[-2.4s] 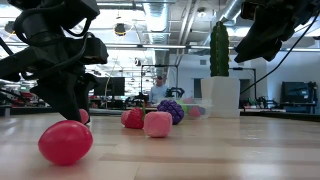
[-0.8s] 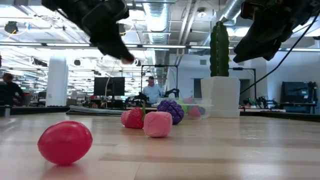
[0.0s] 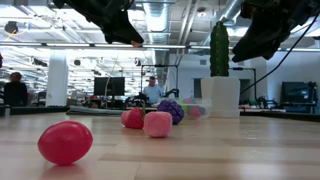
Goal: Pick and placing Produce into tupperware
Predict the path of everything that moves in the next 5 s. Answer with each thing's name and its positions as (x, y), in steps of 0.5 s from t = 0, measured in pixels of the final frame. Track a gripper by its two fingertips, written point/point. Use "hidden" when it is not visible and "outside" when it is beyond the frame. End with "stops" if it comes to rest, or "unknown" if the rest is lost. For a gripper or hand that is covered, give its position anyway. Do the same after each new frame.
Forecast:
small peach-colored toy fruit: (136, 43) (146, 53) (156, 63) (162, 84) (169, 79) (171, 82) (172, 85) (171, 86) hidden hidden hidden
robot's left gripper: (141, 44)/(143, 42) (143, 46)/(145, 44) (157, 56)/(160, 54) (165, 84)/(169, 82) (171, 80)/(175, 78) (174, 84)/(178, 82) (175, 86)/(178, 84) (174, 87)/(177, 85) (173, 88)/(179, 84) (175, 84)/(179, 78) (152, 64)/(150, 57)

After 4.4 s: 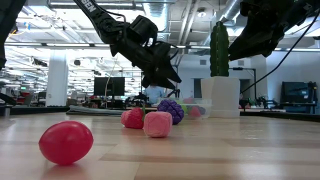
robot's left gripper: (175, 87)/(180, 81) (159, 65)/(159, 58) (125, 82)/(114, 77) (125, 86)/(110, 84) (137, 82)/(124, 82) (137, 94)/(123, 94) (140, 102)/(126, 103) (139, 115)/(125, 116) (139, 115)/(125, 116) (141, 115)/(127, 115) (138, 116)/(124, 117)

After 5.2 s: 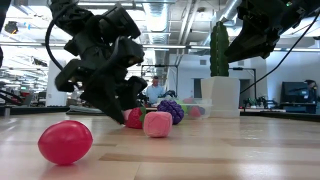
small round pink toy fruit: (129, 118) (130, 118) (134, 118) (138, 111) (149, 90) (156, 71) (159, 67) (161, 67) (162, 67) (165, 77) (166, 87)
red toy strawberry with green leaves: (137, 118) (145, 118) (145, 118) (148, 117) (151, 116) (148, 116) stops
robot's left gripper: (138, 119)/(124, 121) (139, 123)/(126, 124) (137, 124)/(129, 124) (137, 123)/(131, 123) (152, 96)/(148, 94) (158, 74)/(157, 72) (162, 71)/(162, 70) (162, 70)/(163, 68) (162, 66)/(164, 65) (166, 79)/(169, 77) (166, 90)/(170, 89)

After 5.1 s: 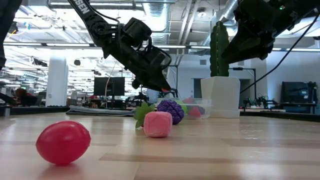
robot's left gripper: (166, 91)/(170, 89) (165, 92)/(170, 89) (165, 72)/(164, 63) (149, 71)/(140, 59) (134, 81)/(122, 73) (117, 87)/(103, 77) (151, 88)/(136, 82) (151, 112)/(136, 111) (157, 116)/(143, 115) (159, 115)/(146, 114) (159, 126)/(145, 126)
robot's right gripper: (222, 57)/(226, 63) (221, 58)/(225, 63) (222, 58)/(225, 64) (222, 66)/(225, 70) (218, 62)/(215, 71) (218, 65)/(212, 80) (218, 56)/(212, 73) (222, 55)/(216, 72) (225, 58)/(219, 75) (225, 58)/(219, 75) (228, 61)/(222, 78)

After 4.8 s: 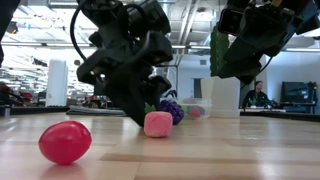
red toy strawberry with green leaves: (147, 116) (147, 116) (150, 111) (165, 81) (170, 72) (168, 77) (170, 87) (169, 94) hidden hidden hidden
robot's left gripper: (158, 126)/(144, 126) (158, 127)/(146, 127) (159, 120)/(150, 120) (177, 76)/(173, 75) (174, 78)/(172, 78) (172, 77)/(172, 78) (175, 92)/(175, 92) (176, 89)/(177, 90) (160, 89)/(157, 87) (142, 55)/(137, 46) (117, 52)/(113, 43)
robot's right gripper: (225, 60)/(219, 76) (227, 62)/(222, 78) (226, 62)/(221, 78) (227, 64)/(222, 80) (233, 66)/(227, 79) (230, 66)/(226, 79) (227, 66)/(223, 78) (229, 67)/(225, 79) (228, 58)/(221, 73) (218, 54)/(209, 63) (207, 52)/(196, 62)

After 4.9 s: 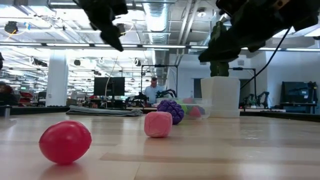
pink rounded cube: (158, 124) (158, 124) (164, 124) (171, 125) (176, 125) (176, 124) (176, 124) (178, 106) (179, 84) (183, 81) (186, 79)
robot's left gripper: (123, 51)/(119, 42) (99, 48)/(96, 38) (85, 37)/(82, 27) (83, 37)/(80, 27) (84, 37)/(80, 26) stops
robot's right gripper: (212, 51)/(202, 61) (176, 65)/(165, 79) (146, 95)/(141, 107) (163, 123)/(157, 130) (174, 135)/(167, 137) (178, 141)/(172, 141) (178, 142)/(173, 142) (176, 124)/(172, 128) (171, 84)/(169, 92) (179, 66)/(179, 72) (181, 75)/(183, 77)

